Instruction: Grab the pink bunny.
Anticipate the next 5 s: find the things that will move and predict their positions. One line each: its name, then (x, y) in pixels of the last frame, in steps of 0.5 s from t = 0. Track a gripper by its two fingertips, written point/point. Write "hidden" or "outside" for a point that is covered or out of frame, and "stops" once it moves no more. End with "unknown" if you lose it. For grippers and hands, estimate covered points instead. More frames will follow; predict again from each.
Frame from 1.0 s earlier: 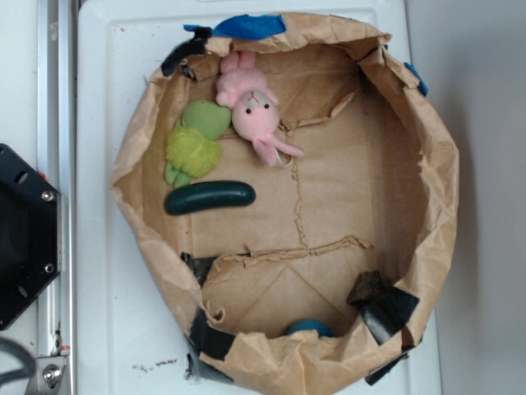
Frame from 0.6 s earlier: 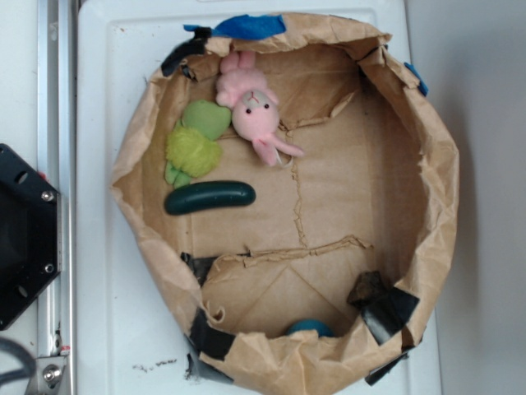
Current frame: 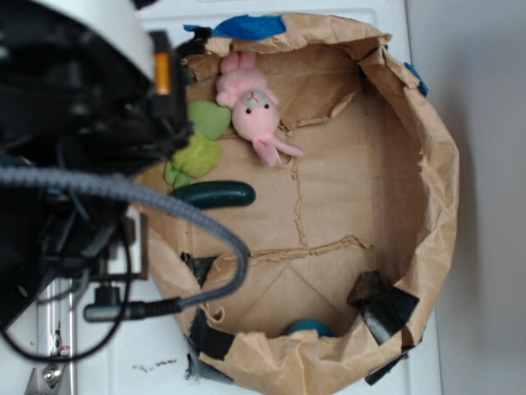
pink plush bunny: (251, 106) (251, 106) (251, 106) (251, 106) (250, 106) (250, 106) (249, 104) (249, 105) (247, 110) (236, 115) (239, 116)
green plush toy: (196, 142) (196, 142) hidden hidden hidden (196, 141) (197, 140) (199, 141) (197, 142) (186, 149) (187, 148)
dark green toy cucumber: (210, 197) (210, 197) (210, 197) (210, 197) (210, 197) (210, 197) (211, 196) (213, 201) (213, 202) (214, 209) (216, 216)
black robot gripper: (103, 132)/(148, 136) (160, 108)/(215, 119) (205, 99)/(265, 115) (217, 97)/(273, 118) (229, 96)/(282, 120) (238, 94)/(288, 121) (238, 90)/(288, 115) (236, 91)/(285, 115) (232, 100)/(281, 125) (220, 107)/(270, 130) (220, 107)/(270, 128)

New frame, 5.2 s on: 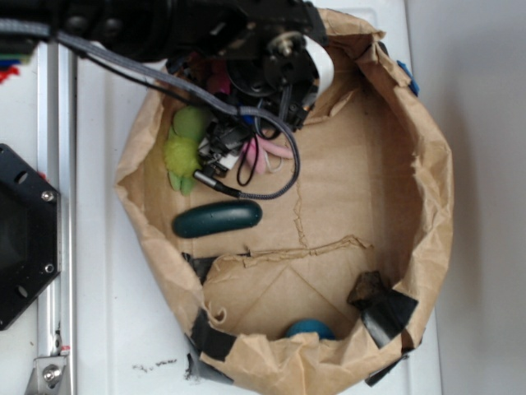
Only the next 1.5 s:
pink plush bunny: (240, 117) (241, 121) (236, 125) (238, 168)
green plush toy: (187, 147) (186, 148) (181, 152) (179, 157)
black robot gripper: (220, 107)/(270, 128) (226, 114)/(265, 130) (226, 121)/(258, 133) (232, 165)/(266, 175)

